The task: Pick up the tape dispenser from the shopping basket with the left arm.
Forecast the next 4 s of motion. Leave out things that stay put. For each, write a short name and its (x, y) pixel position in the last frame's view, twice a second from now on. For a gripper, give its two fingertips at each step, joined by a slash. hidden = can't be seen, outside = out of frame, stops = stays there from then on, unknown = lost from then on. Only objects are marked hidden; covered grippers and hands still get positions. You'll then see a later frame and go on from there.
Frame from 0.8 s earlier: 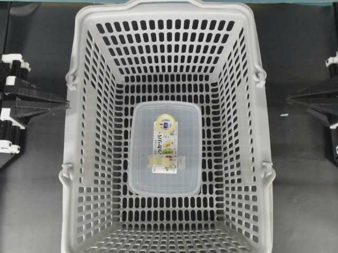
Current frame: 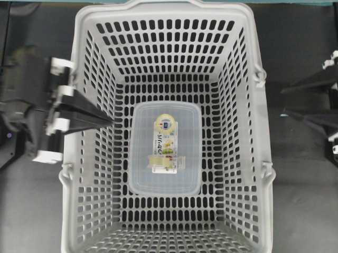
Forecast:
clear tape dispenser with yellowish tape: (166, 162) (166, 162) (166, 162) (168, 156) (168, 149) (165, 142) (166, 142) (168, 144) (170, 144)
left gripper: (114, 121)/(114, 124) (148, 137)/(146, 152) (164, 147)/(164, 173) (163, 146)/(164, 165) (162, 144)/(162, 157) (160, 137)/(160, 151) (160, 137)/(160, 152) (162, 139)/(162, 153) (163, 139)/(163, 153)
right gripper: (281, 91)/(283, 112) (279, 85)/(282, 119) stops

